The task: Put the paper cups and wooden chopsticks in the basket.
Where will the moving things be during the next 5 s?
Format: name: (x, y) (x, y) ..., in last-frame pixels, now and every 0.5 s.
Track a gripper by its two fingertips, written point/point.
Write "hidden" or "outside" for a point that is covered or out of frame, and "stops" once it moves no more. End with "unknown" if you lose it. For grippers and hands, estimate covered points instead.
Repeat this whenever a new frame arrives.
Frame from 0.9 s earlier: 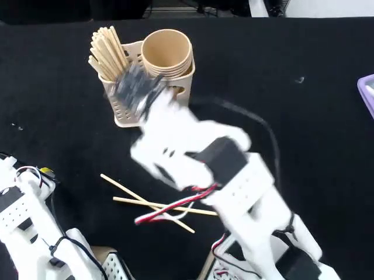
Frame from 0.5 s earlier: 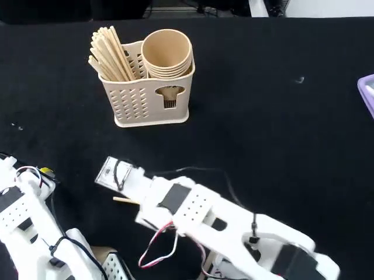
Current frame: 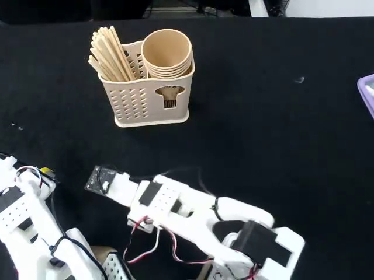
wooden chopstick: hidden (142, 194) (119, 78) (106, 19) (111, 43) (122, 57) (128, 66) stops
wooden chopstick: hidden (148, 197) (122, 83) (108, 24) (113, 47) (120, 60) (123, 68) stops
left gripper: (49, 195)/(44, 191) (49, 195)/(44, 191) (49, 195)/(44, 191) (49, 195)/(44, 191) (49, 195)/(44, 191) (51, 196)/(46, 192) (58, 196)/(53, 193) (74, 194)/(68, 192) (89, 192)/(84, 192) (96, 191)/(90, 191) (96, 191)/(90, 191)
right gripper: (151, 207)/(153, 202) (141, 197)/(144, 192) (119, 83)/(124, 79) (91, 2)/(99, 0) (98, 33)/(103, 30) (172, 65)/(178, 63) (220, 98)/(225, 97) (227, 133)/(233, 132) (235, 168)/(240, 168) (238, 182)/(243, 182) (238, 182)/(243, 182)

